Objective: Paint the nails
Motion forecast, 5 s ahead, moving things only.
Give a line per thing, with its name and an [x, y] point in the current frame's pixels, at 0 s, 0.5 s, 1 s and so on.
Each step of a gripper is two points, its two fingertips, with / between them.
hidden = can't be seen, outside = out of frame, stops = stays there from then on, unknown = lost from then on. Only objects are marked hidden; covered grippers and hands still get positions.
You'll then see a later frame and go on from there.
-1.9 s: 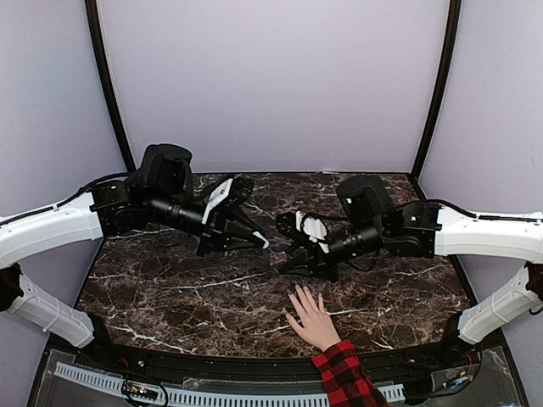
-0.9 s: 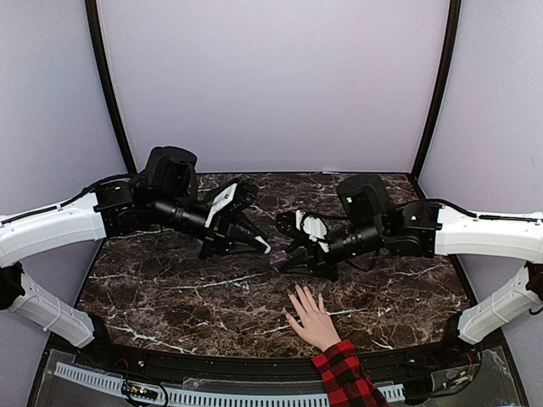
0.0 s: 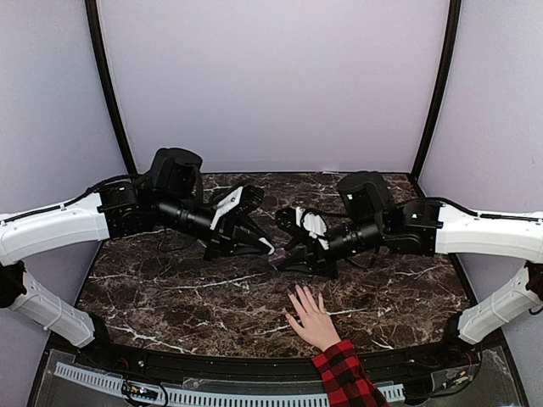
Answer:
white nail polish brush cap: [267, 247] [270, 243] [273, 251] [276, 240] [278, 225] [284, 199] [287, 180] [288, 178] [288, 179] [287, 178] [287, 185]
mauve nail polish bottle: [277, 257] [278, 254] [282, 262] [284, 253] [285, 239] [289, 215] [290, 197] [290, 195] [289, 195] [289, 194] [290, 202]
robot's left gripper: [270, 242]/[269, 249] [273, 239]/[272, 247] [278, 244]/[276, 252] [279, 247]/[273, 260] [273, 226]/[266, 256] [259, 180]/[265, 205] [275, 162]/[284, 175] [284, 166]/[290, 174] [288, 171]/[291, 175] [289, 172]/[291, 176] [290, 179]/[291, 184]
robot's right gripper: [278, 267]/[279, 258] [278, 262]/[279, 253] [283, 270]/[282, 261] [284, 277]/[281, 267] [278, 263]/[277, 252] [286, 213]/[289, 204] [285, 205]/[290, 198] [285, 202]/[290, 195] [285, 202]/[290, 195] [286, 201]/[291, 193] [285, 208]/[289, 200]

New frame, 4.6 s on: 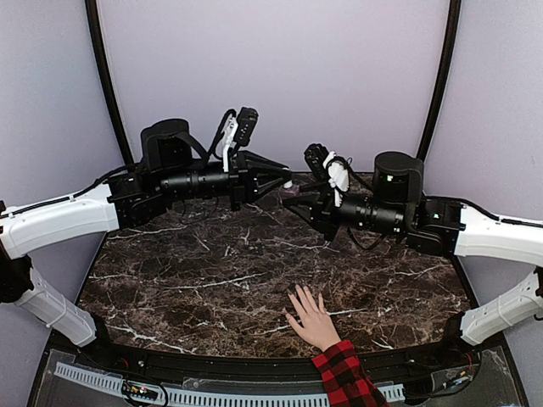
white nail polish brush cap: [287, 178] [288, 187] [286, 208] [283, 210] [281, 175] [290, 157] stops
mauve nail polish bottle: [289, 194] [290, 203] [290, 225] [289, 226] [285, 192] [294, 173] stops
robot's left gripper: [288, 172]/[290, 176] [291, 182]/[291, 188] [292, 206]/[288, 213] [292, 208]/[283, 224] [266, 165]/[267, 185] [265, 155]/[276, 164] [277, 149]/[287, 155] [284, 154]/[292, 159] [288, 151]/[293, 154] [290, 156]/[295, 159] [294, 157]/[297, 159]
robot's right gripper: [285, 200]/[290, 193] [286, 212]/[289, 203] [288, 239]/[286, 228] [285, 238]/[282, 228] [281, 199]/[283, 190] [289, 179]/[295, 174] stops

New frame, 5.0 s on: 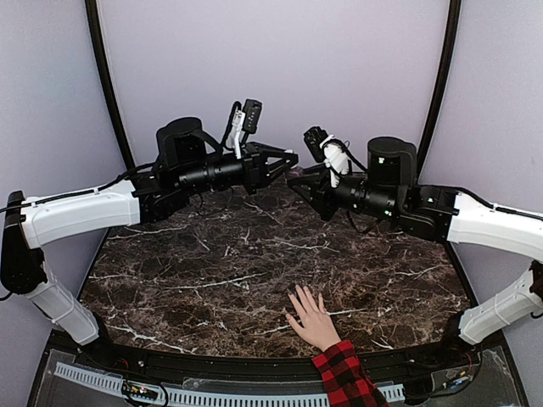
white nail polish brush cap: [291, 159] [297, 160] [298, 176] [295, 173] [292, 170] [289, 165] [287, 161] [287, 160] [287, 160] [287, 163] [288, 165]
mauve nail polish bottle: [294, 175] [299, 178] [300, 195] [299, 191] [297, 187] [293, 182] [290, 177] [290, 177] [290, 176] [291, 179] [292, 183]
robot's left gripper: [294, 157]/[297, 159] [302, 158]/[303, 162] [306, 176]/[303, 181] [308, 180]/[300, 191] [270, 138]/[275, 153] [278, 145]/[286, 157] [285, 151]/[291, 158] [289, 153]/[291, 156] [288, 152]/[290, 155] [292, 156]/[293, 160] [293, 164]/[291, 170]
robot's right gripper: [288, 182]/[294, 176] [294, 187]/[297, 179] [296, 207]/[295, 198] [296, 211]/[294, 201] [293, 181]/[296, 173] [288, 182]/[292, 175] [286, 187]/[291, 179] [287, 184]/[292, 177] [286, 183]/[292, 176] [286, 186]/[290, 179] [287, 199]/[287, 190]

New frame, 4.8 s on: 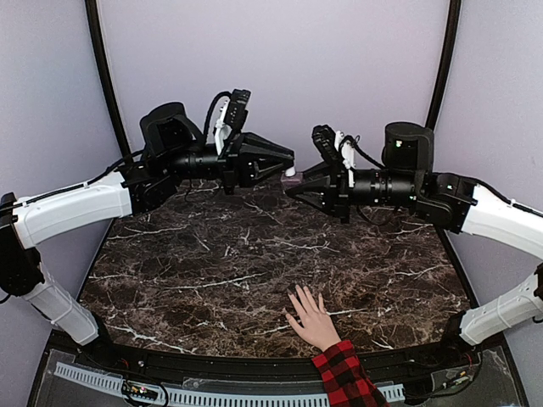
white nail polish brush cap: [288, 165] [287, 166] [287, 160] [293, 137] [293, 140] [289, 141] [289, 141] [289, 142] [291, 146] [290, 161] [287, 170]
mauve nail polish bottle: [292, 182] [291, 183] [292, 177] [296, 154] [295, 156] [293, 157] [294, 157] [293, 158] [294, 163] [293, 178] [290, 188]
robot's left gripper: [293, 158]/[293, 164] [293, 171]/[290, 177] [288, 159]/[282, 180] [267, 129]/[276, 143] [278, 127]/[288, 134] [282, 127]/[292, 133] [289, 135]/[292, 137] [291, 136]/[294, 139] [295, 142]/[296, 146] [297, 157]/[295, 162] [295, 166]/[290, 172]
robot's right gripper: [287, 192]/[290, 183] [287, 208]/[286, 197] [285, 191]/[285, 181] [293, 156]/[298, 149] [290, 163]/[297, 158] [288, 164]/[295, 158] [287, 164]/[294, 159] [287, 164]/[293, 158] [289, 171]/[293, 164] [289, 188]/[289, 180] [287, 200]/[285, 190]

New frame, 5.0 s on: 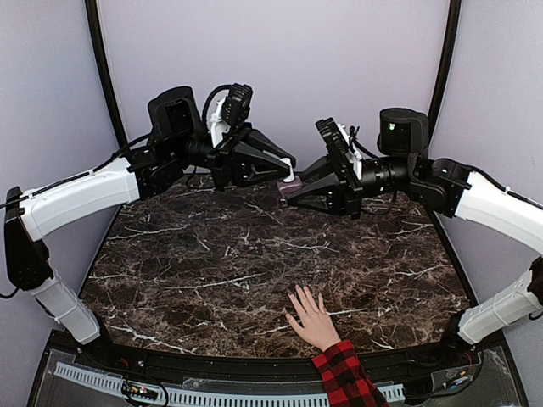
white nail polish brush cap: [287, 170] [296, 143] [300, 128] [296, 132] [293, 136] [293, 136] [294, 138] [293, 148] [292, 159] [294, 157] [303, 123]
mauve nail polish bottle: [290, 188] [299, 161] [303, 145] [301, 148] [298, 151] [298, 151] [298, 154] [296, 166] [294, 177] [295, 177] [303, 143]
robot's left gripper: [295, 166]/[290, 172] [290, 156]/[284, 175] [273, 134]/[280, 146] [282, 128]/[291, 133] [288, 129]/[296, 133] [292, 131]/[296, 133] [297, 131]/[299, 134] [298, 142]/[297, 146] [298, 160]/[293, 166] [303, 159]/[292, 173] [286, 140]/[282, 159]
robot's right gripper: [287, 200]/[285, 190] [288, 182]/[288, 172] [301, 148]/[306, 142] [293, 160]/[300, 155] [292, 157]/[300, 152] [291, 159]/[298, 153] [293, 159]/[299, 153] [290, 173]/[293, 165] [288, 195]/[285, 186] [291, 193]/[286, 184] [297, 154]/[297, 145]

